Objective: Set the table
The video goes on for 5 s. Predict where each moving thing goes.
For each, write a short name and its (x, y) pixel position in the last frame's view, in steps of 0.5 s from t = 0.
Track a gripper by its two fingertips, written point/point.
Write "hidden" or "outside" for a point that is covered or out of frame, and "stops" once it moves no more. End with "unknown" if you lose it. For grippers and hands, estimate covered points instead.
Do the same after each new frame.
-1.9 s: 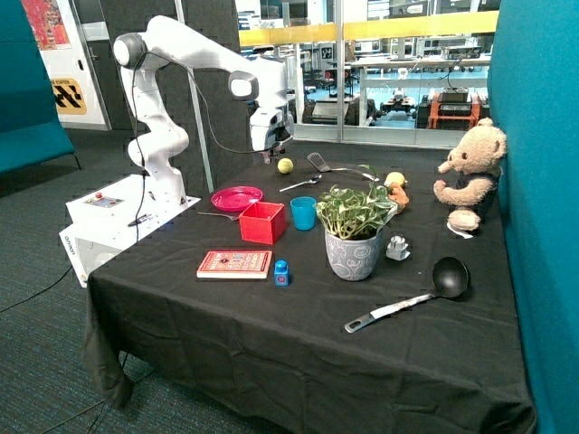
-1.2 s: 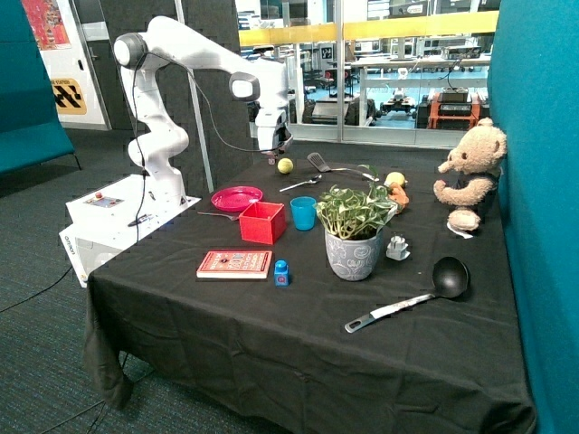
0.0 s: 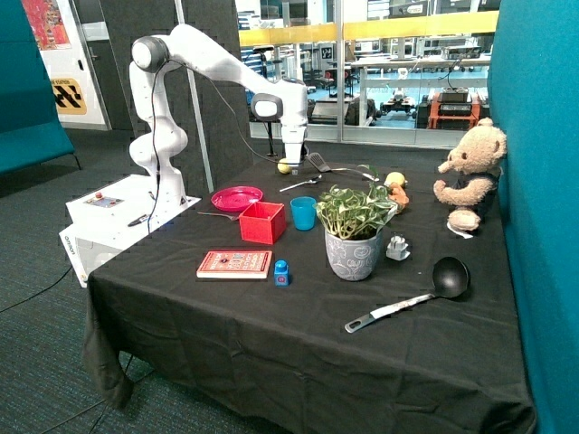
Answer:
gripper: (296, 174)/(297, 169) (302, 173)/(301, 169) (306, 172)/(302, 168) (306, 173)/(302, 169) (306, 174)/(302, 171) (305, 179)/(301, 175) (303, 182)/(299, 179) (304, 184)/(300, 180) (305, 185)/(301, 182) stops

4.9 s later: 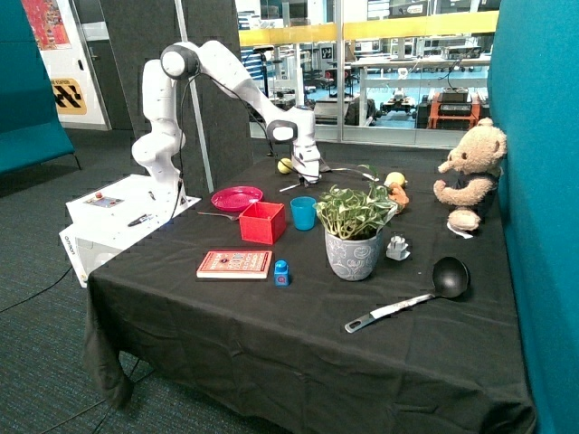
small metal spoon: (302, 183) (302, 183) (302, 183) (302, 183) (301, 184) (301, 183) (301, 180) (299, 174) (295, 168) (286, 162) (275, 161)
gripper: (308, 187)/(304, 183) (308, 187)/(305, 183) (309, 187)/(306, 184) (308, 187)/(306, 184) (307, 186)/(307, 185) (306, 186)/(306, 185) (307, 183)/(306, 183) (306, 176)/(306, 176) (302, 170)/(302, 170) (293, 165)/(293, 165) (282, 165)/(282, 165)

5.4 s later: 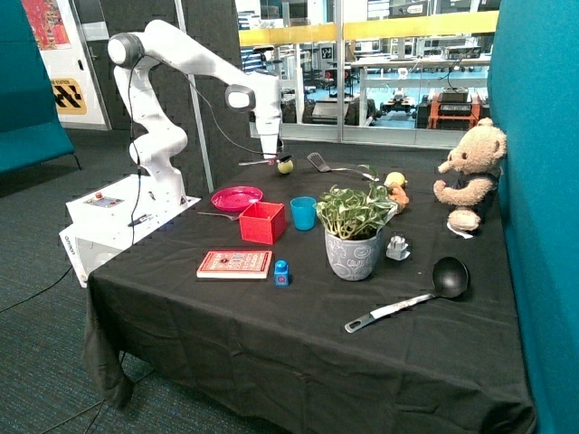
small metal spoon: (266, 161) (251, 161) (235, 166) (224, 171) (217, 177) (211, 185) (204, 191) (203, 197) (202, 203) (206, 207) (208, 209)
gripper: (272, 164)/(272, 164) (257, 164)/(258, 164) (240, 169)/(240, 169) (228, 174)/(228, 173) (221, 180)/(222, 180) (215, 187)/(215, 187) (209, 194)/(210, 194) (206, 201)/(207, 201) (206, 207)/(207, 207) (209, 211)/(210, 210) (212, 213)/(213, 212)

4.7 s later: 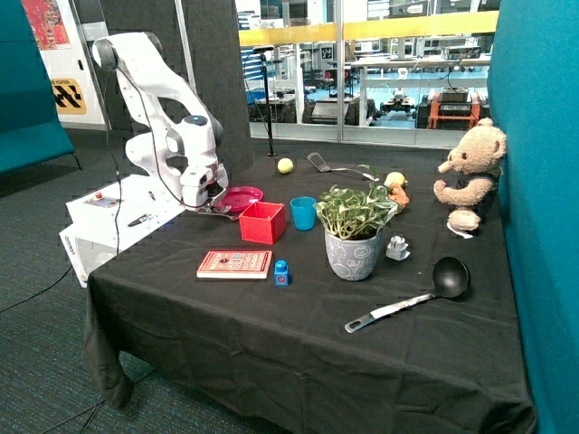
gripper: (211, 212)/(211, 211) (212, 214)/(213, 213) (211, 215)/(212, 214) (213, 216)/(214, 215) (216, 217)/(216, 217) (217, 218)/(218, 217) (216, 219)/(217, 218) (215, 219)/(216, 218) (218, 218)/(219, 217) (217, 218)/(219, 216) (215, 218)/(224, 209)

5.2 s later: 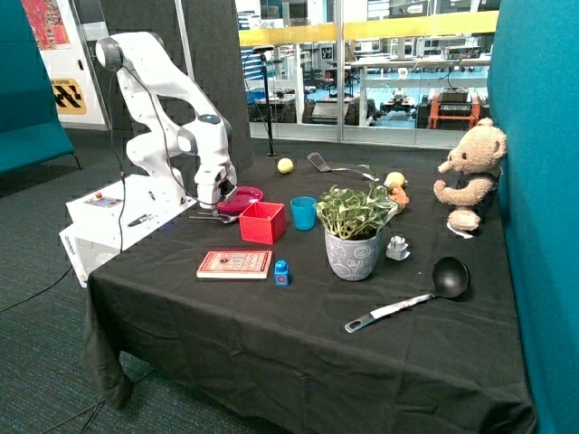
gripper: (218, 214)/(227, 204) (231, 202)/(237, 194) (241, 192)/(245, 185) (251, 182)/(253, 177) (261, 178)/(262, 174) (272, 175)/(273, 173) (280, 174)/(280, 172) (286, 174)/(287, 172) (290, 176)/(291, 173) (292, 181)/(294, 177) (295, 185)/(297, 181)

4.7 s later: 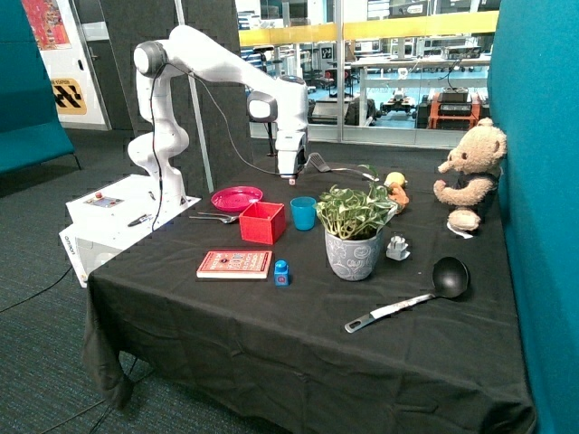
gripper: (293, 183)/(295, 179) (296, 187)/(298, 183) (298, 191)/(300, 187) (300, 194)/(302, 190) (303, 196)/(304, 192) (304, 199)/(306, 195) (304, 201)/(305, 197) (302, 203)/(304, 199) (302, 201)/(303, 200) stops

